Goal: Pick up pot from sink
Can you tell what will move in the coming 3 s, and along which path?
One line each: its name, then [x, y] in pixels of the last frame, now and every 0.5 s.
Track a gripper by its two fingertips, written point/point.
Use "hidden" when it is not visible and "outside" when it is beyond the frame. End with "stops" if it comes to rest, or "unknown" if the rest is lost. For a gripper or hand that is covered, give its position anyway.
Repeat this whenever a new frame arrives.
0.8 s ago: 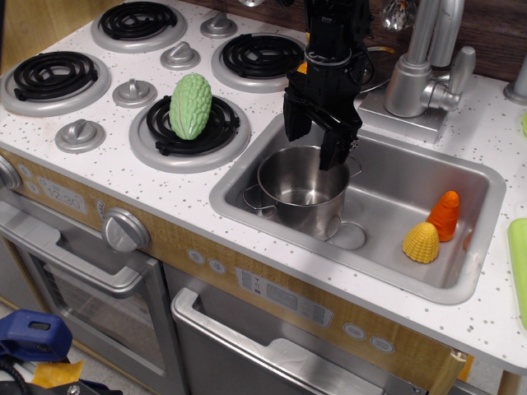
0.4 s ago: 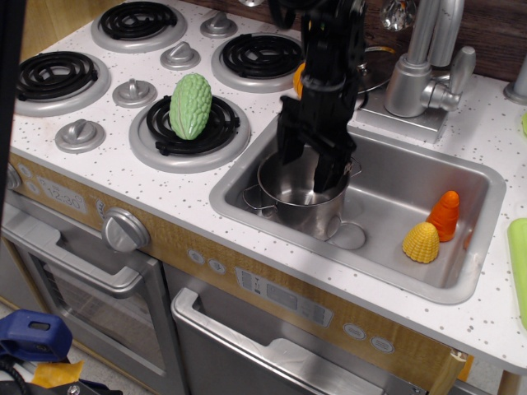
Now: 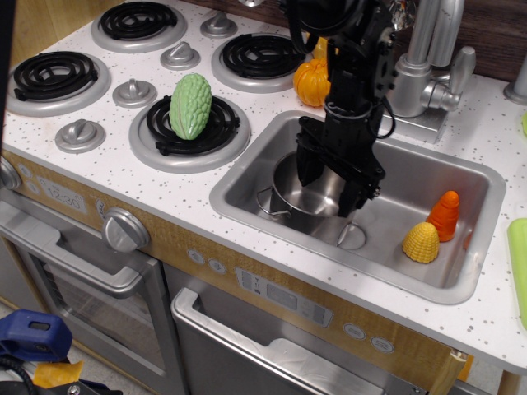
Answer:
steel pot with two handles: [315, 197] [308, 197] [307, 197] [307, 196] [304, 195] [300, 188] [297, 184]
black robot gripper: [306, 184]/[344, 215] [311, 175]/[349, 206] [308, 179]/[345, 209] [308, 197]/[341, 226] [313, 210]/[330, 230] [319, 207]/[331, 222] [322, 206]/[331, 218]

